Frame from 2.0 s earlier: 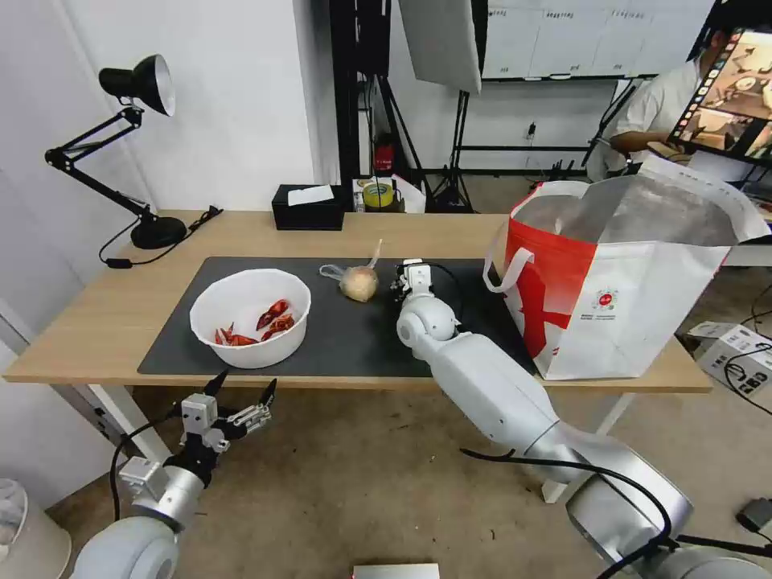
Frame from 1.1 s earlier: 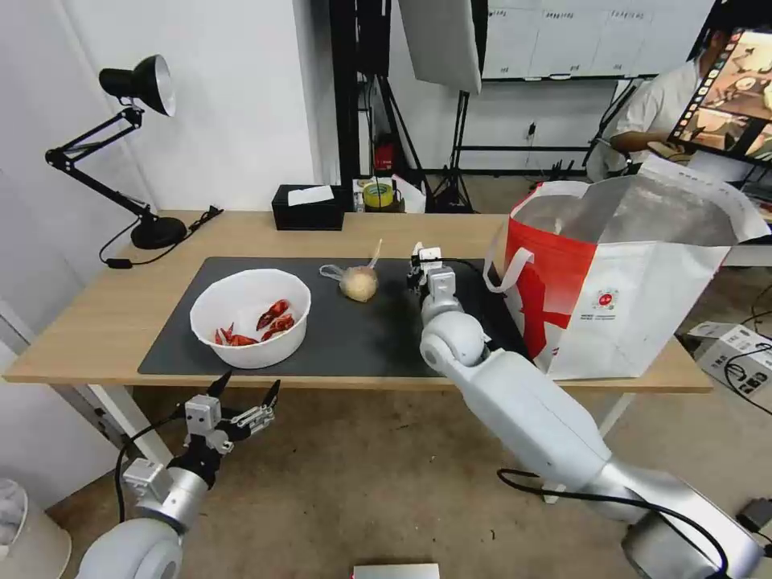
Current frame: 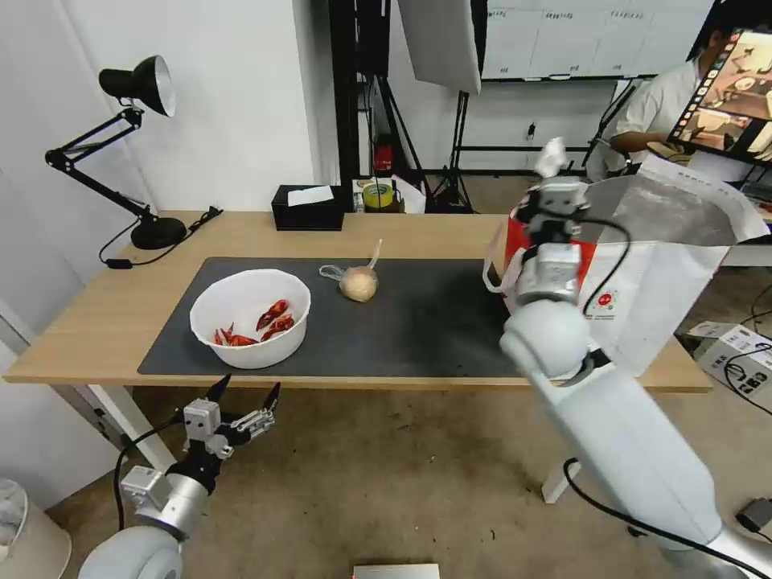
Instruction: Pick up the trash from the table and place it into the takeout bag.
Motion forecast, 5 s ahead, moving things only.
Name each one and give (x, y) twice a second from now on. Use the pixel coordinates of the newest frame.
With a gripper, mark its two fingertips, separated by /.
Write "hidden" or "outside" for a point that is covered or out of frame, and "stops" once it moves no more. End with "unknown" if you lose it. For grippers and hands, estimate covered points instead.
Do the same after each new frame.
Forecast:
crumpled white tissue: (551, 158) (591, 168) (586, 183) hidden hidden hidden hidden hidden hidden hidden hidden
robot's left gripper: (228, 378)/(279, 385) (233, 378)/(284, 386) (241, 377)/(291, 386) (241, 377)/(291, 387) (238, 375)/(289, 384) (238, 377)/(288, 387) (232, 384)/(283, 394) (228, 393)/(279, 402) (226, 394)/(278, 404) (226, 393)/(278, 402) (220, 393)/(273, 401)
robot's right gripper: (553, 157)/(552, 157) (596, 169)/(595, 169) (607, 185)/(578, 181) (623, 196)/(557, 186) (570, 183)/(505, 179) (489, 246)/(435, 269) (494, 340)/(444, 362) (497, 379)/(447, 399) (497, 370)/(447, 390) (475, 312)/(429, 333) (402, 247)/(360, 263)

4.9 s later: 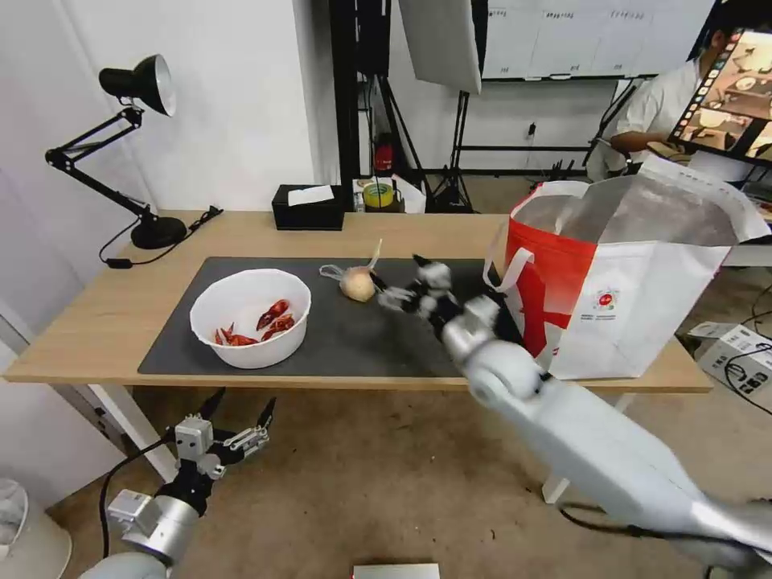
bun in clear plastic bag: (357, 281) (357, 281) (357, 281) (354, 281) (353, 281) (356, 278) (362, 270) (397, 240) (493, 205) (612, 171) (618, 169)
robot's left gripper: (222, 392)/(274, 401) (216, 393)/(269, 401) (217, 392)/(270, 400) (218, 392)/(271, 401) (221, 389)/(274, 398) (222, 387)/(274, 396) (221, 387)/(275, 396) (227, 389)/(281, 398) (232, 389)/(285, 397) (236, 394)/(289, 402) (238, 395)/(291, 403)
robot's right gripper: (412, 256)/(369, 273) (387, 260)/(349, 273) (372, 262)/(335, 276) (368, 272)/(332, 287) (373, 276)/(337, 291) (372, 276)/(345, 288) (369, 275)/(361, 278) (399, 242)/(395, 243) (504, 202)/(498, 203) (613, 183)/(606, 182) (618, 181)/(612, 180)

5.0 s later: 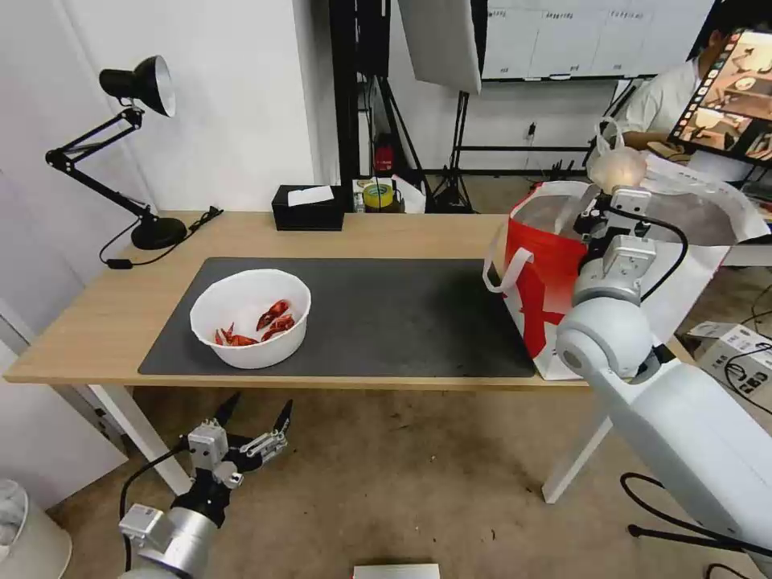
robot's left gripper: (238, 395)/(291, 403) (241, 394)/(294, 402) (240, 392)/(293, 401) (240, 390)/(294, 399) (240, 389)/(293, 398) (241, 389)/(294, 398) (238, 388)/(291, 398) (236, 389)/(289, 399) (237, 389)/(289, 399) (237, 391)/(290, 401) (232, 373)/(285, 385)
robot's right gripper: (618, 181)/(612, 180) (630, 190)/(601, 186) (644, 203)/(576, 193) (644, 203)/(574, 194) (621, 189)/(552, 182) (540, 201)/(478, 210) (493, 261)/(440, 281) (494, 322)/(446, 343) (505, 373)/(456, 392) stops

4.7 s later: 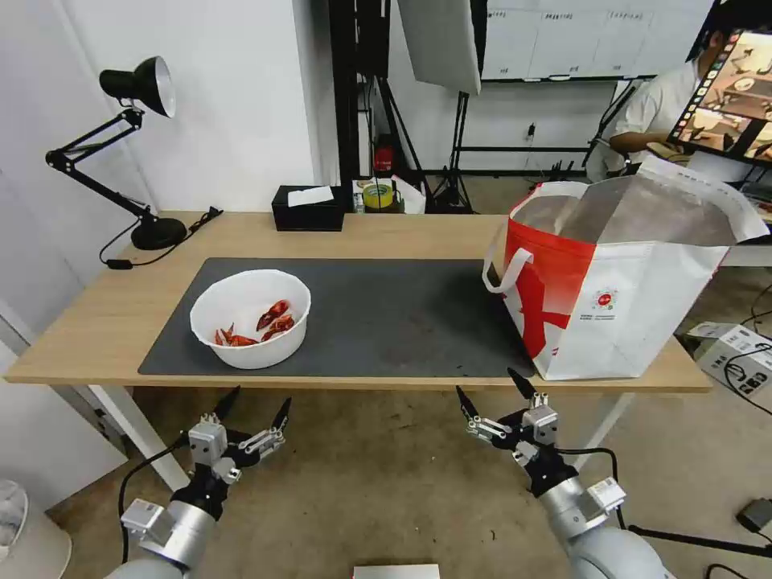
white bowl with crayfish shells: (251, 317) (251, 317) (252, 317) (254, 317) (258, 315) (261, 314) (264, 314) (265, 314) (265, 314) (266, 319) (279, 311)
robot's left gripper: (238, 391)/(290, 401) (207, 340)/(261, 351) (173, 300)/(225, 306) (171, 301)/(216, 297) (159, 320)/(204, 310) (180, 324)/(223, 314) (185, 322)/(227, 313) (194, 316)/(236, 308) (201, 316)/(239, 309) (218, 316)/(232, 314) (227, 307)/(227, 307)

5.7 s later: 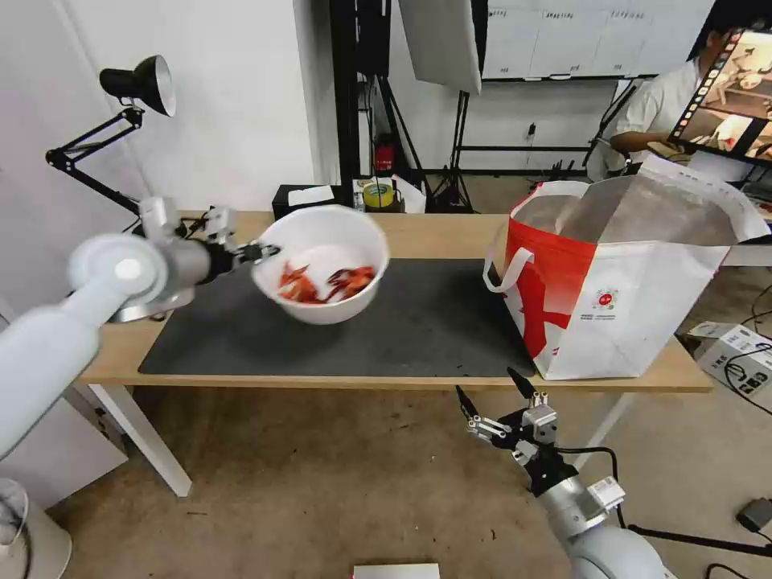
white bowl with crayfish shells: (321, 264) (403, 217) (480, 174) (537, 155) (578, 143) (607, 141) (595, 173) (585, 198) (574, 221) (563, 244) (559, 254)
robot's left gripper: (276, 250)/(276, 250) (359, 189)/(359, 189) (437, 161)/(437, 161) (475, 149)/(476, 149) (536, 144)/(536, 144) (535, 132)/(536, 132) (530, 159)/(531, 159) (540, 165)/(540, 165) (544, 174)/(556, 175) (525, 179)/(569, 184) (483, 170)/(534, 180)

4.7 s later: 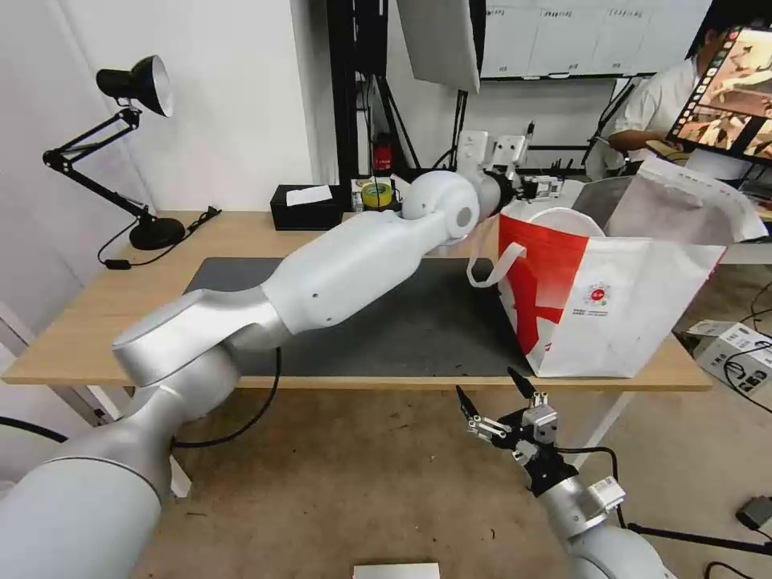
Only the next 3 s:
robot's left gripper: (510, 175)/(564, 180) (466, 179)/(514, 195) (383, 235)/(424, 253) (311, 285)/(352, 300) (258, 314)/(303, 326) (195, 360)/(246, 361) (188, 380)/(241, 378)

